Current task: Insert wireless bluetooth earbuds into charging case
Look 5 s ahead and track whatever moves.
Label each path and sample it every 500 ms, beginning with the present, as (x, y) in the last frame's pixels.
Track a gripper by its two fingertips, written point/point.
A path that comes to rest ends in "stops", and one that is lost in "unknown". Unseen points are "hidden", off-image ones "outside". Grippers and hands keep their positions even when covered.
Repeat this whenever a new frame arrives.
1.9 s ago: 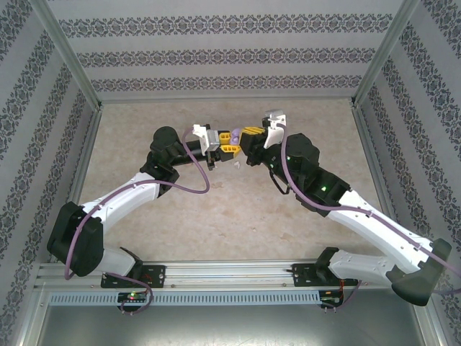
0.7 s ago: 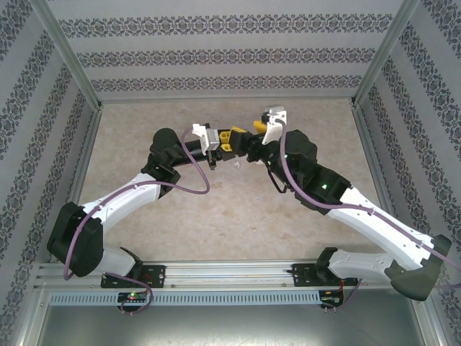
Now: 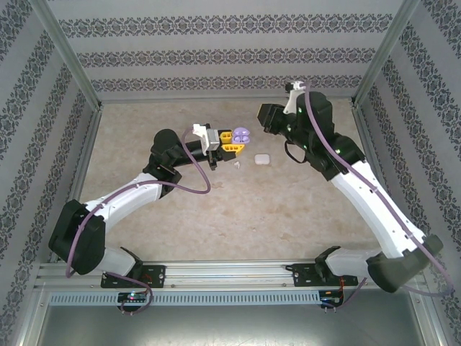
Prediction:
purple round charging case: (241, 136) (243, 140) (244, 141) (217, 157) (189, 174) hidden hidden (169, 185) stops
robot's left gripper: (243, 139)/(244, 144) (246, 143)/(246, 148) (246, 142)/(247, 146) (218, 157)/(221, 159) (194, 178)/(197, 177) (189, 182)/(198, 176) (171, 186)/(185, 175) (154, 199)/(173, 183) (149, 171)/(169, 158) (162, 147)/(180, 135) (174, 139)/(189, 127)
robot's right gripper: (262, 104)/(266, 105) (241, 120)/(242, 120) (265, 138)/(265, 138) (264, 156)/(268, 157) (256, 158)/(267, 161) (257, 151)/(273, 156) (258, 148)/(275, 152) (262, 141)/(280, 146) (257, 151)/(277, 153) (255, 153)/(273, 154) (255, 155)/(271, 156)

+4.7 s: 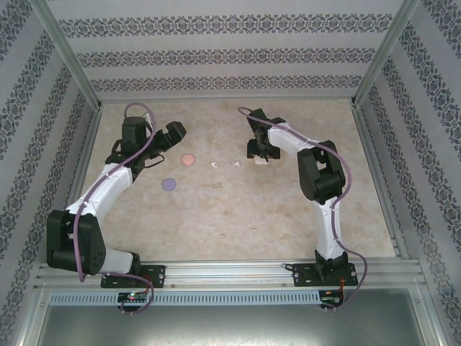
white charging case: (262, 159) (262, 160) (258, 159) (250, 154) (245, 150) (244, 148) (241, 145) (233, 139) (232, 144) stops
robot's left gripper: (167, 141)/(184, 129) (181, 138)/(197, 128) (205, 148)/(219, 143) (228, 152)/(238, 152) (239, 149)/(247, 149) (243, 147)/(247, 147) (246, 147)/(247, 147) (230, 138)/(231, 139) (232, 146)/(233, 147) stops
robot's right gripper: (256, 153)/(273, 154) (256, 156)/(269, 157) (258, 151)/(270, 155) (250, 137)/(258, 146) (245, 137)/(251, 148) (245, 137)/(251, 148) (248, 132)/(256, 148) (268, 131)/(281, 143) (246, 144)/(258, 144) (236, 144)/(247, 144) (249, 150)/(259, 152)

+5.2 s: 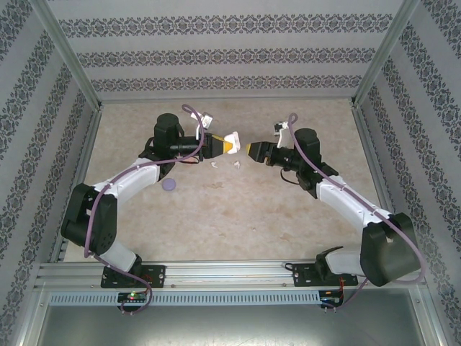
white charging case: (232, 143) (233, 142) (233, 141) (233, 139) (254, 132) (250, 146) (247, 153) (245, 154) (243, 154) (243, 154) (228, 146)
robot's left gripper: (231, 144)/(231, 145) (232, 143)/(233, 144) (234, 143)/(234, 144) (233, 140)/(235, 142) (230, 132)/(236, 138) (234, 140)/(240, 147) (236, 150)/(239, 156) (240, 155)/(242, 161) (242, 156)/(243, 159) (242, 158)/(243, 159) (228, 150)/(229, 151)
robot's right gripper: (248, 144)/(256, 145) (243, 140)/(248, 141) (240, 140)/(244, 141) (241, 139)/(241, 139) (260, 134)/(260, 134) (265, 142)/(265, 142) (258, 152)/(258, 152) (251, 151)/(251, 151) (250, 151)/(250, 150) (249, 150)/(250, 150) (261, 140)/(273, 137)

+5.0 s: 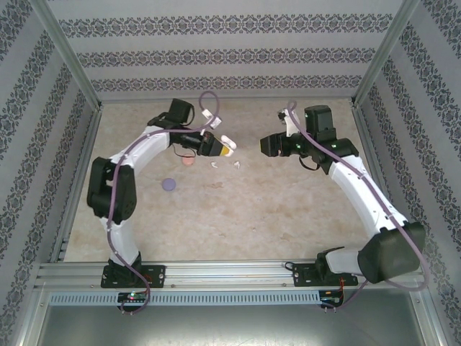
white charging case: (228, 146) (204, 127) (179, 109) (165, 98) (166, 100) (168, 101) (169, 102) (170, 104) (170, 105) (190, 117) (209, 129)
robot's left gripper: (227, 149)/(228, 151) (209, 122)/(212, 125) (178, 104)/(183, 105) (167, 101)/(172, 102) (169, 102)/(174, 103) (171, 104)/(176, 106) (172, 105)/(177, 107) (172, 106)/(177, 108) (173, 108)/(178, 110) (180, 112)/(185, 114) (209, 134)/(212, 138)
robot's right gripper: (261, 140)/(274, 137) (245, 153)/(259, 154) (215, 155)/(228, 155) (208, 160)/(221, 157) (207, 161)/(219, 157) (208, 162)/(219, 158) (209, 163)/(218, 159) (211, 162)/(217, 159) (211, 159)/(216, 157) (223, 129)/(228, 129) (241, 106)/(247, 107)

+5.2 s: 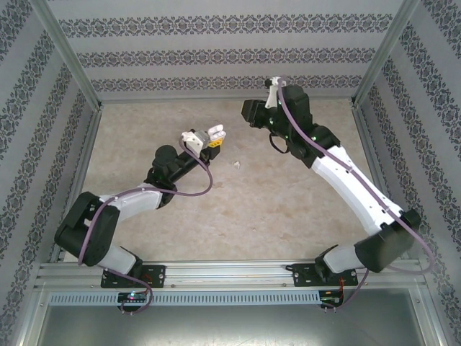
white charging case: (217, 133) (224, 123) (230, 114) (232, 115) (234, 115) (234, 116) (235, 118) (235, 118) (235, 118) (233, 114) (218, 114)
robot's left gripper: (218, 135)/(222, 139) (230, 118)/(234, 121) (232, 115)/(237, 119) (236, 115)/(240, 119) (237, 116)/(242, 120) (238, 117)/(242, 121) (238, 118)/(242, 122) (238, 119)/(242, 123) (237, 119)/(242, 123) (235, 116)/(239, 120) (219, 116)/(224, 119)
robot's right gripper: (246, 101)/(252, 102) (246, 102)/(251, 103) (244, 96)/(249, 97) (238, 103)/(242, 104) (235, 106)/(239, 108) (235, 109)/(239, 110) (234, 112)/(238, 112) (234, 112)/(239, 113) (233, 111)/(242, 113) (237, 109)/(253, 113) (277, 103)/(293, 111)

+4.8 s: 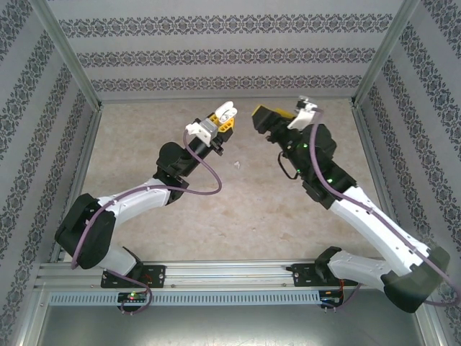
white charging case: (226, 112) (206, 118) (197, 122) (200, 124) (202, 125) stops
white earbud: (225, 118) (205, 125) (197, 128) (199, 129) (201, 131) stops
robot's left gripper: (228, 113)/(232, 117) (208, 120)/(213, 124) (200, 124)/(205, 127) (202, 127)/(207, 130) stops
robot's right gripper: (262, 102)/(278, 108) (262, 126)/(279, 133) (240, 148)/(256, 149) (233, 145)/(249, 143) (232, 145)/(248, 143) (233, 146)/(251, 143) (231, 155)/(245, 152) (233, 161)/(244, 158) (233, 160)/(242, 158) stops

